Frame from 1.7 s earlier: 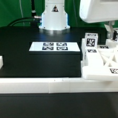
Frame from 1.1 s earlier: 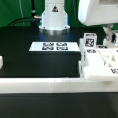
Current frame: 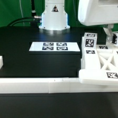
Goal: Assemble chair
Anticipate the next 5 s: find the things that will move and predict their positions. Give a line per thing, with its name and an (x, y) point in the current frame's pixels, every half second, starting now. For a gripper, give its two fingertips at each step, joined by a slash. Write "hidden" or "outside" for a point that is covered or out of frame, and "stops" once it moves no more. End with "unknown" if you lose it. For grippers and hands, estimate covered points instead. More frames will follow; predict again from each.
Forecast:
white chair assembly: (103, 62) (104, 61) (105, 60) (105, 60) stops
gripper: (114, 41)/outside (114, 41)/outside (115, 40)/outside (117, 40)/outside outside (112, 40)/outside (109, 38)/outside (109, 39)/outside (109, 40)/outside (115, 40)/outside (115, 40)/outside

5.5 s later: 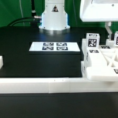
white chair assembly: (107, 60) (108, 61) (109, 61) (109, 61) (109, 61) (109, 61) (109, 61) (109, 61) (110, 62) (110, 62) (108, 60)
gripper: (116, 40)/outside outside outside (112, 40)/outside (110, 40)/outside (111, 39)/outside (116, 40)/outside (117, 40)/outside outside outside outside

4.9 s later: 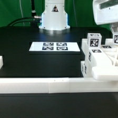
gripper: outside outside (117, 39)/outside (114, 40)/outside (112, 28)/outside (111, 33)/outside (114, 32)/outside (115, 32)/outside outside outside outside/(117, 32)

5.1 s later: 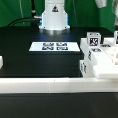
white chair assembly: (107, 59) (107, 59) (107, 59) (105, 60) (103, 59) (103, 59) (105, 59) (105, 59) (106, 58) stops
white tagged cube nut: (117, 38) (117, 38) (117, 39) (116, 39) (114, 39) stops
gripper: outside/(117, 33) outside/(117, 35) outside/(117, 37) (114, 40)/(116, 38) (111, 40)/outside (108, 39)/outside (110, 38)/outside (112, 38)/outside (114, 37)/outside (109, 37)/outside (106, 37)/outside

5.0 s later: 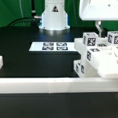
gripper: (106, 37)/outside (106, 38)/outside (112, 39)/outside (109, 38)/outside (109, 38)/outside (111, 37)/outside (109, 37)/outside (105, 37)/outside (104, 38)/outside (105, 39)/outside (110, 38)/outside

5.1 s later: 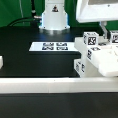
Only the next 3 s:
white chair assembly: (107, 57) (106, 56) (103, 55) (104, 54) (103, 53) (99, 53) (96, 53)
white tagged cube nut: (115, 38) (115, 37) (114, 37) (115, 37) (117, 37) (112, 37) (108, 36)
gripper: (110, 38)/outside (111, 38)/outside (112, 38)/outside (114, 37)/outside (117, 37)/outside outside outside

